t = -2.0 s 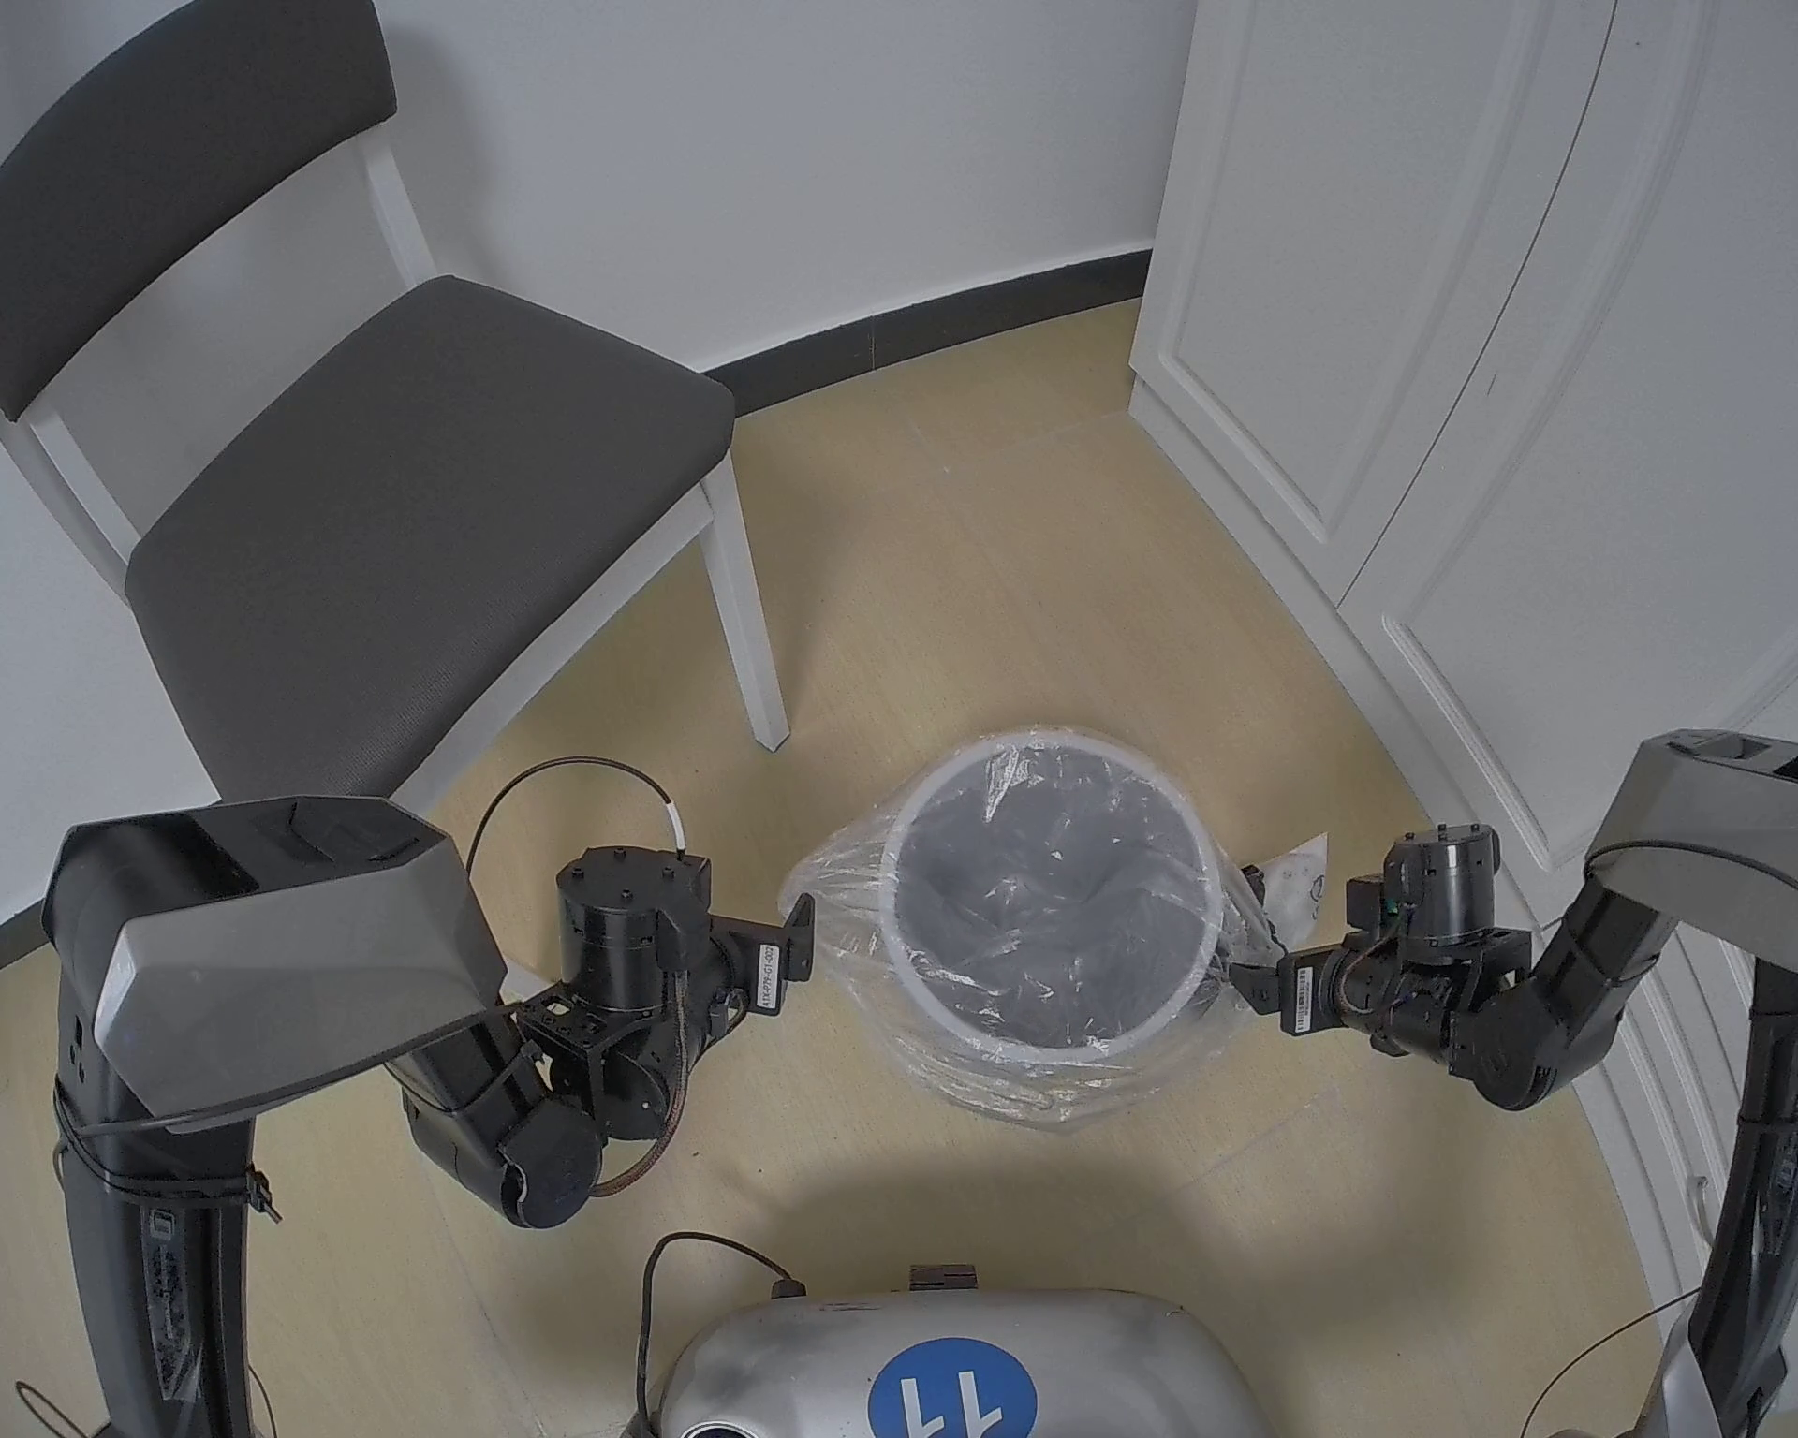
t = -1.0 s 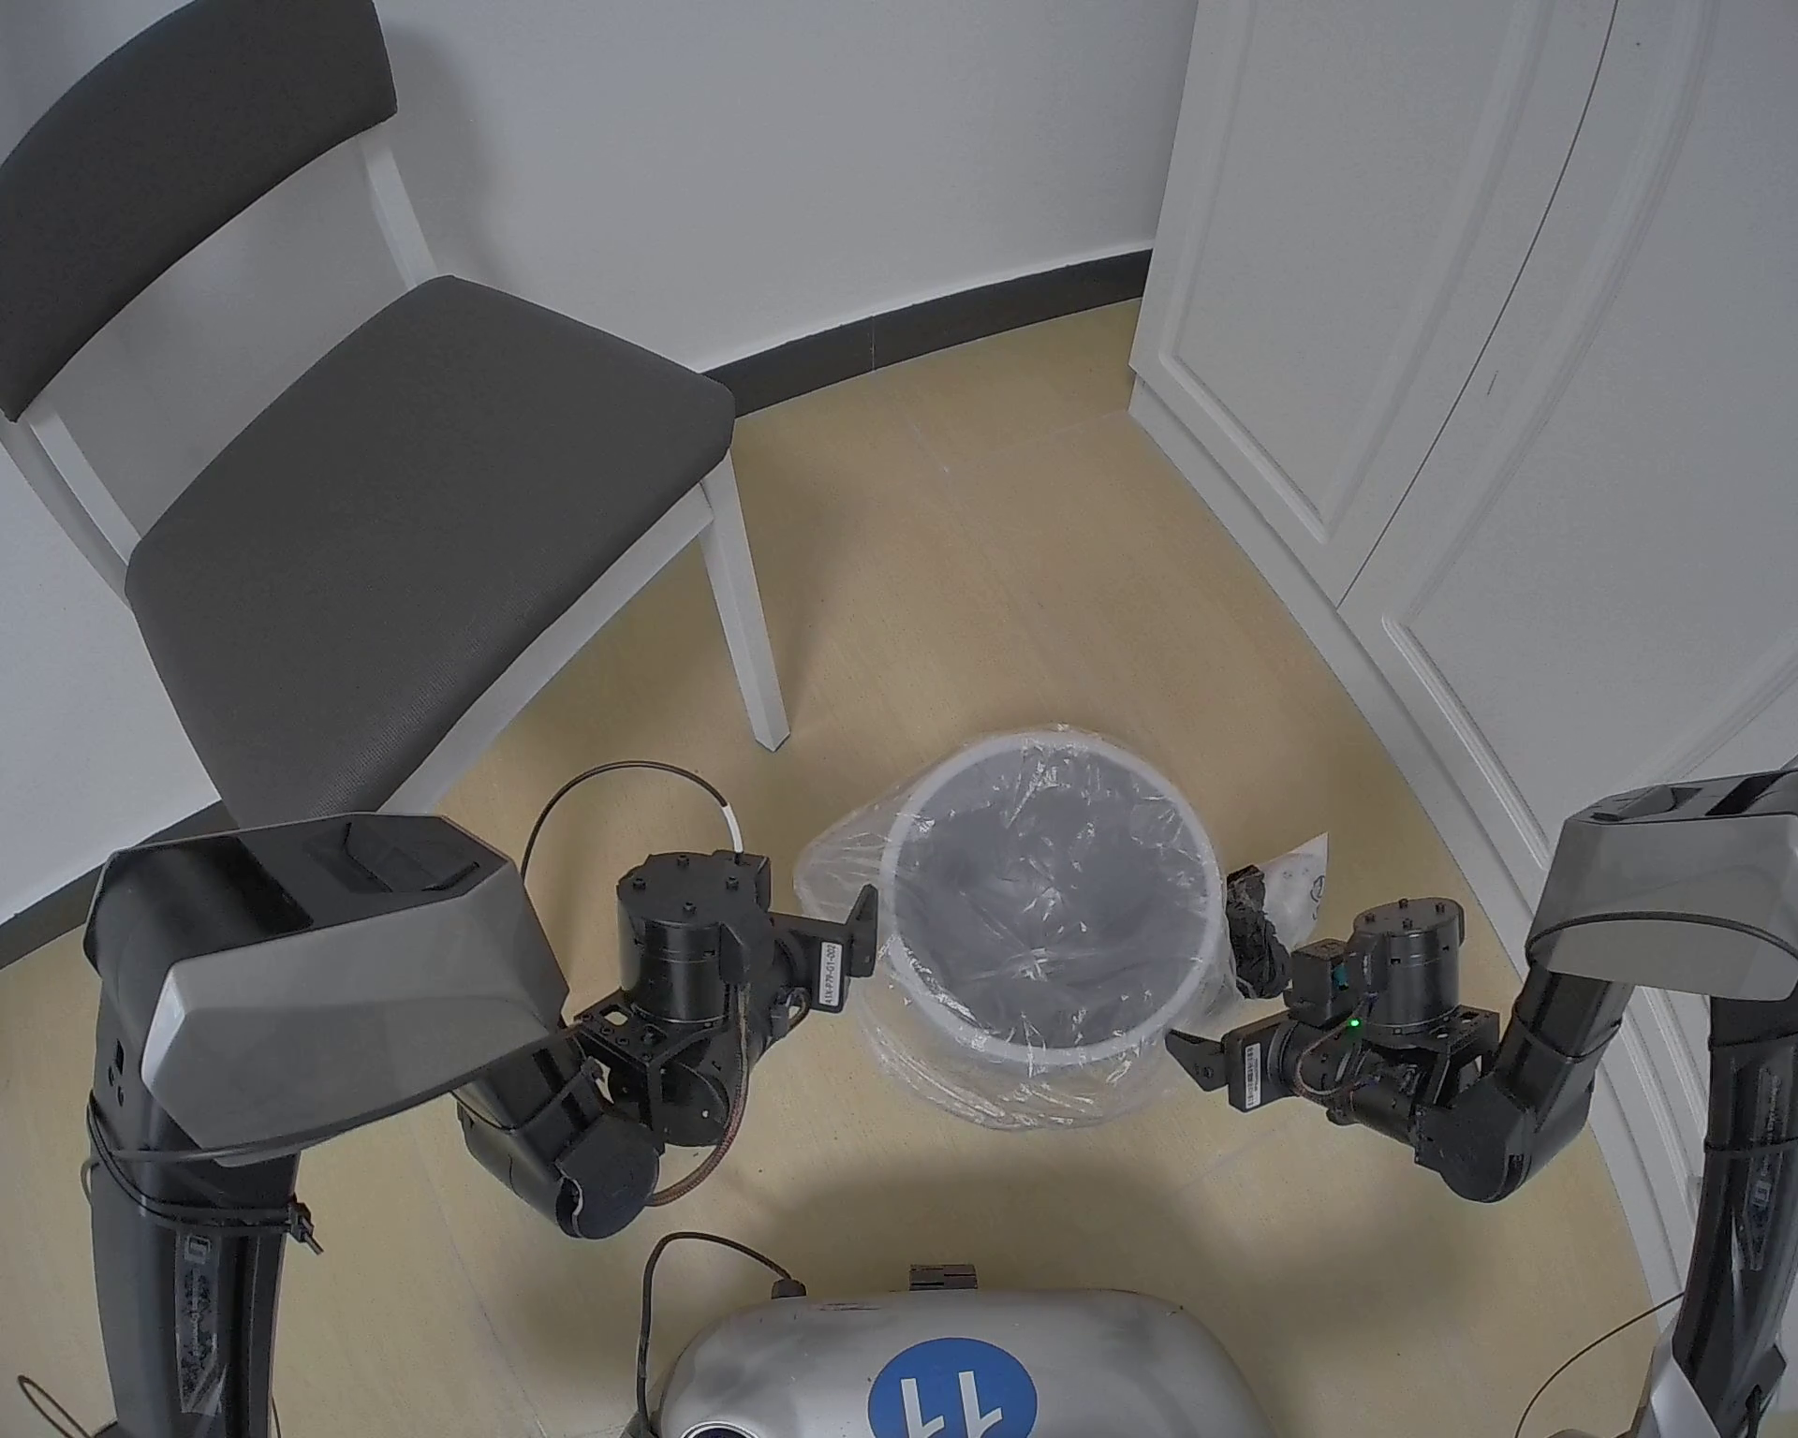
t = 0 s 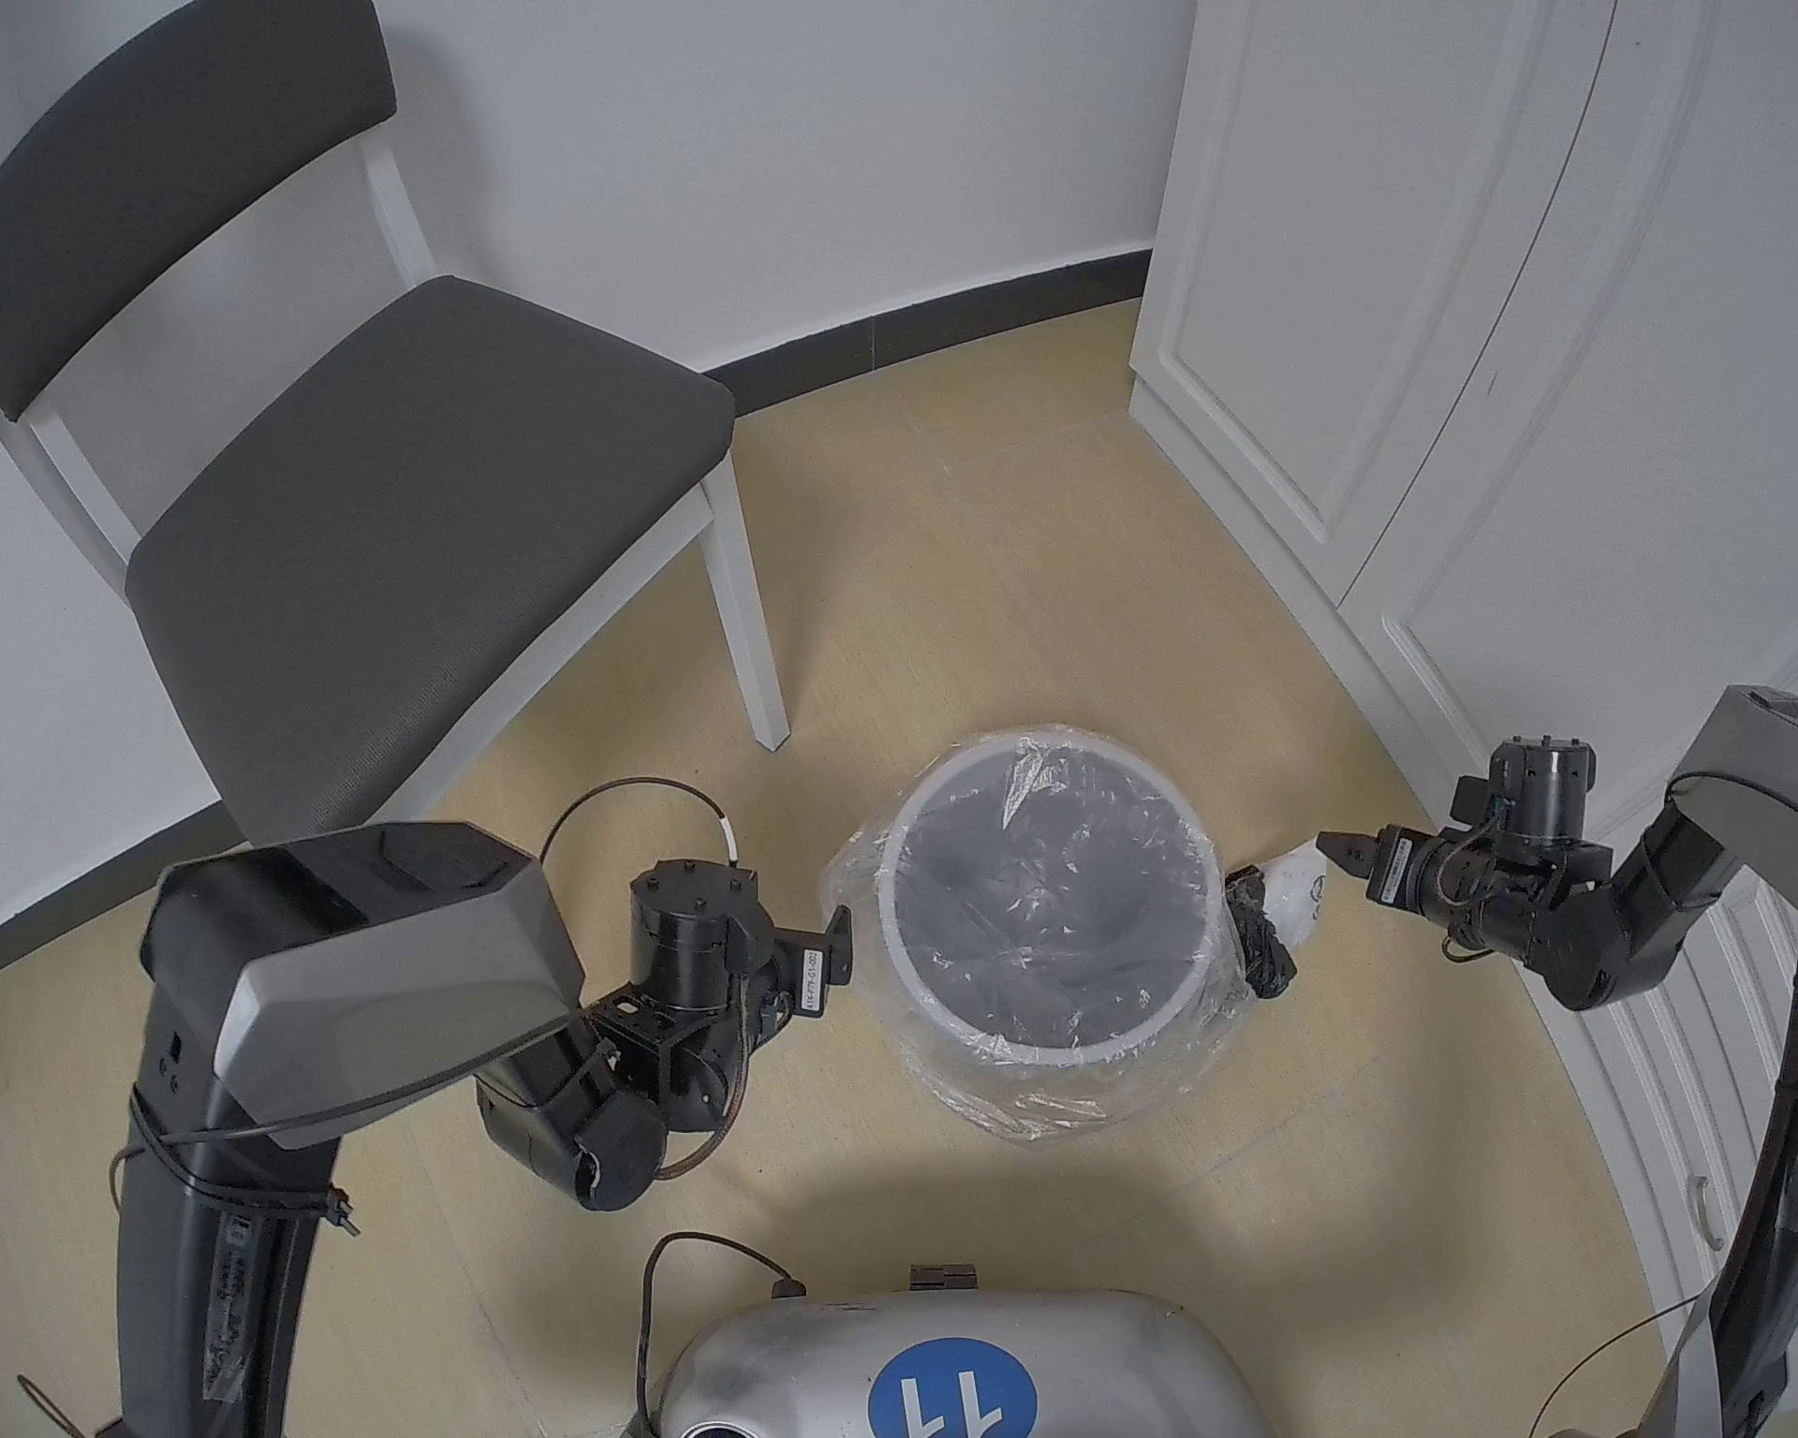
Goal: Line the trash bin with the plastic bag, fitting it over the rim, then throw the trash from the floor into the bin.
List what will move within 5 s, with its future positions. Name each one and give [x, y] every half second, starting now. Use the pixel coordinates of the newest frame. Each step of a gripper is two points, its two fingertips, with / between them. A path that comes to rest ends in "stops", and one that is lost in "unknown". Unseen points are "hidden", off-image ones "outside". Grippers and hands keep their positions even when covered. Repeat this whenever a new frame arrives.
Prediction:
crumpled black and white wrapper: [1273, 916] [1273, 916] [1273, 918] [1273, 920] [1275, 927] [1278, 937] [1281, 948] [1285, 959] [1289, 981] [1337, 914] [1396, 824]
robot's left gripper: [701, 898]/[837, 917] [657, 857]/[798, 873] [644, 838]/[788, 855] [634, 819]/[783, 842] [589, 764]/[746, 785] [394, 512]/[570, 490] [350, 467]/[526, 432] [358, 480]/[536, 450] [364, 469]/[556, 461] [364, 498]/[561, 509] [360, 517]/[559, 542]
robot's right gripper: [1326, 842]/[1416, 868] [1301, 837]/[1372, 895] [1268, 880]/[1338, 934] [1254, 883]/[1325, 935] [1251, 905]/[1324, 953] [1250, 912]/[1324, 959] [1283, 936]/[1296, 944] [1294, 942]/[1300, 946] [1290, 963]/[1297, 965] [1348, 925]/[1357, 926] [1405, 781]/[1415, 779]

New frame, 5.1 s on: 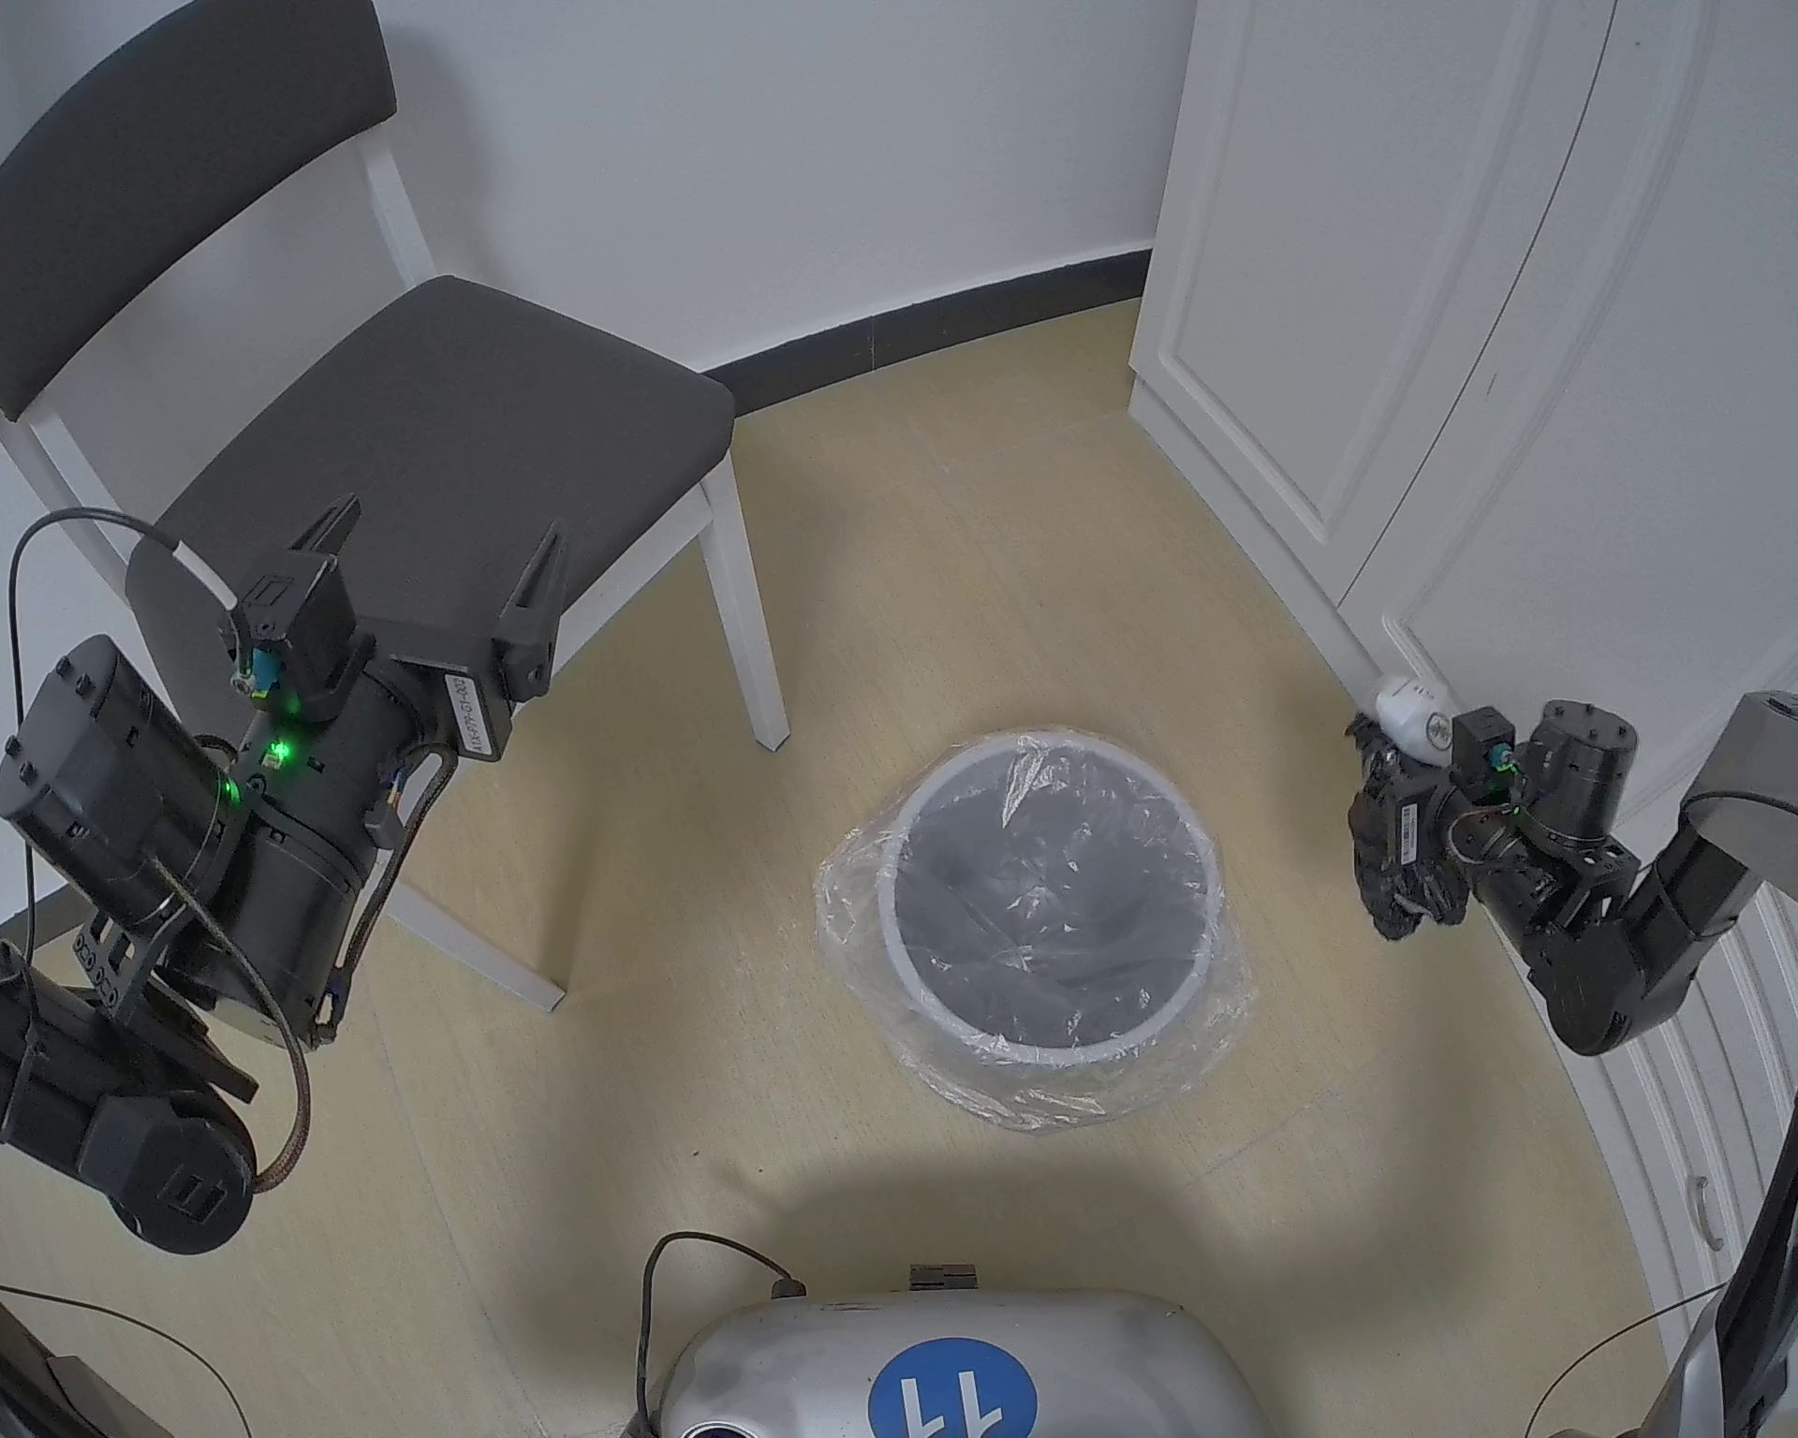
crumpled black and white wrapper: [1407, 806] [1237, 817] [1104, 822] [1073, 849] [1063, 886] [1053, 922] stops
robot's left gripper: [358, 517]/[556, 542] [338, 508]/[539, 534] [321, 494]/[524, 516] [318, 490]/[521, 515] [298, 480]/[502, 502] [298, 477]/[503, 499] [298, 478]/[504, 501] [304, 483]/[510, 507] [510, 618]/[716, 666] [721, 851]/[886, 910] [726, 849]/[871, 878]
robot's right gripper: [1410, 744]/[1421, 741] [1235, 759]/[1248, 752] [1099, 763]/[1112, 758] [1072, 813]/[1084, 809] [1082, 789]/[1095, 786] [1044, 893]/[1057, 888] [1026, 847]/[1158, 805] [1094, 794]/[1232, 754] [1283, 734]/[1411, 700] [1339, 719]/[1458, 691] [1343, 717]/[1457, 699]

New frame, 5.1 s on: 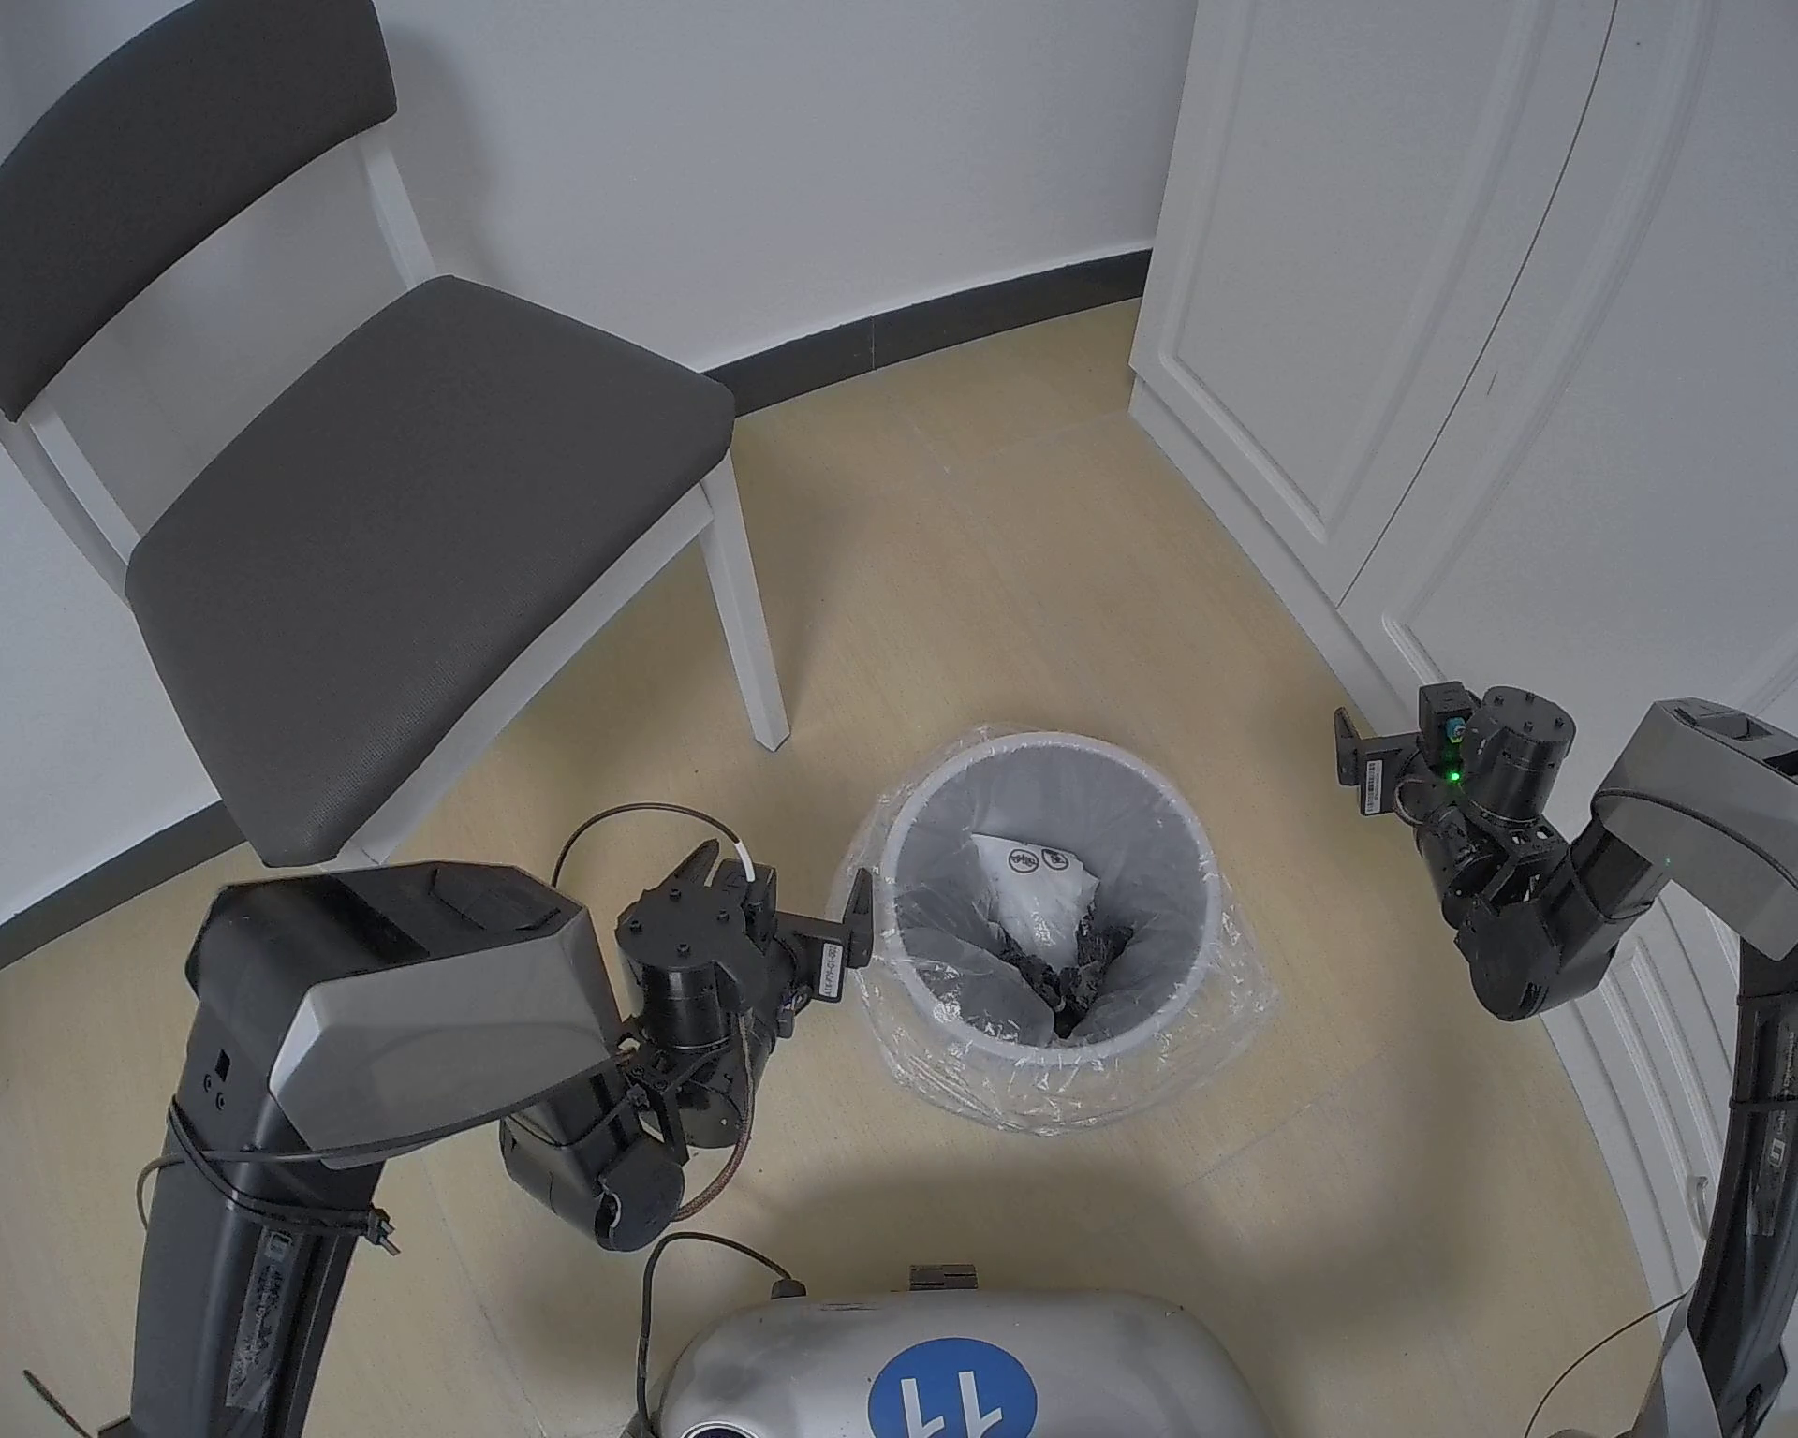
robot's left gripper: [717, 855]/[859, 882] [717, 896]/[848, 920] [683, 915]/[814, 939] [627, 843]/[782, 865] [464, 613]/[654, 608] [123, 382]/[284, 303] outside outside outside/[37, 1142] [46, 1186]/[169, 1239] [85, 1207]/[217, 1279]
robot's right gripper: [1345, 715]/[1459, 698] [1344, 722]/[1457, 704] [1342, 731]/[1452, 718] [1399, 703]/[1506, 715] [1527, 659]/[1630, 679] [1758, 650]/outside outside outside outside [1724, 1172]/outside [1706, 1191]/[1787, 1142]

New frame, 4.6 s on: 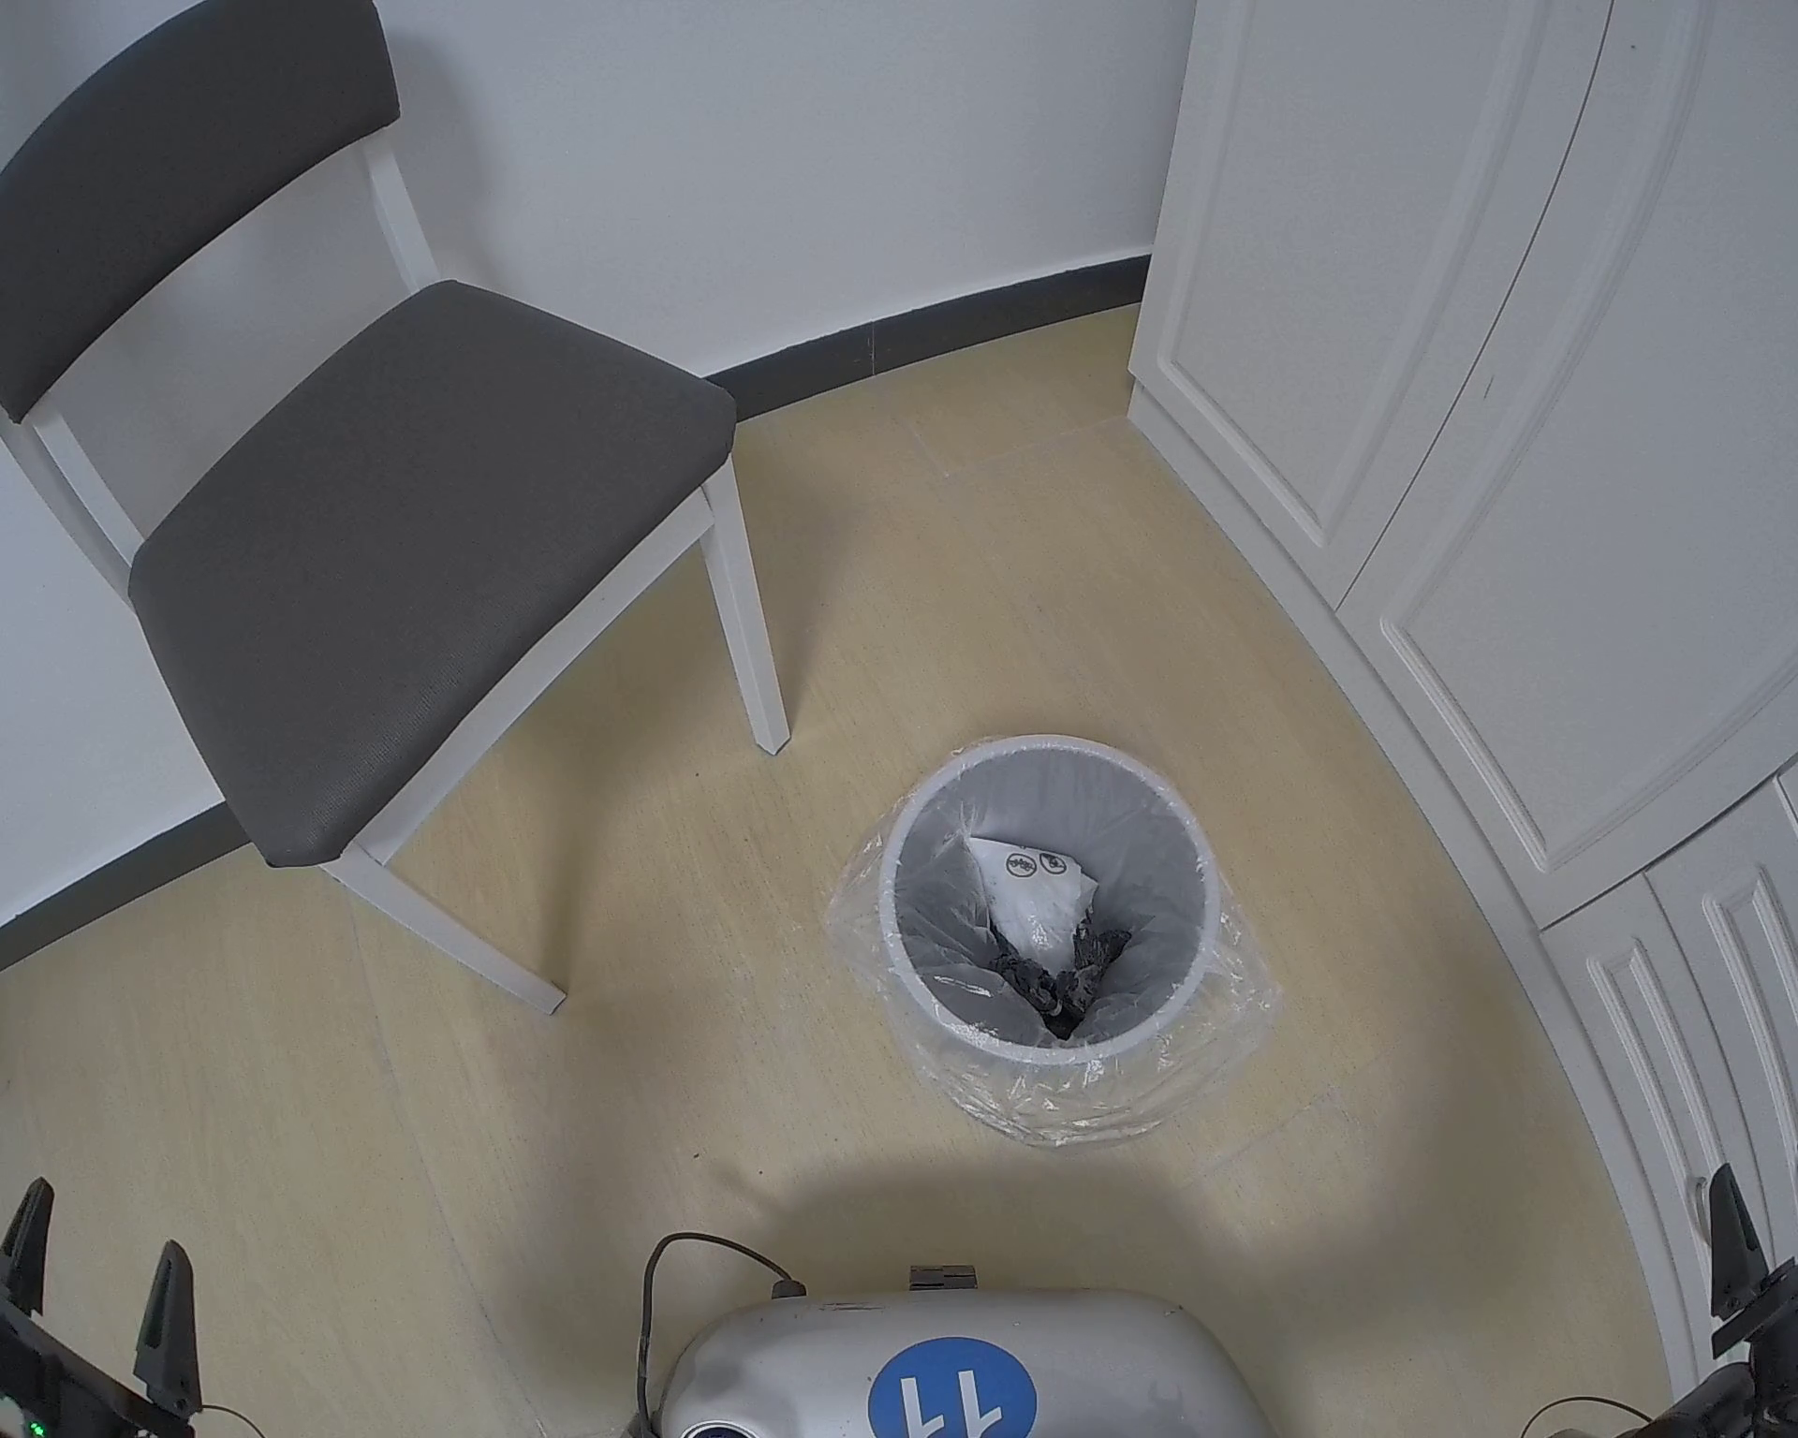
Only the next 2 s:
robot's left gripper: [52, 1189]/[178, 1247] [85, 1207]/[217, 1279] stops
robot's right gripper: [1726, 1171]/outside [1694, 1204]/[1780, 1143] [1676, 1223]/[1772, 1156] stops

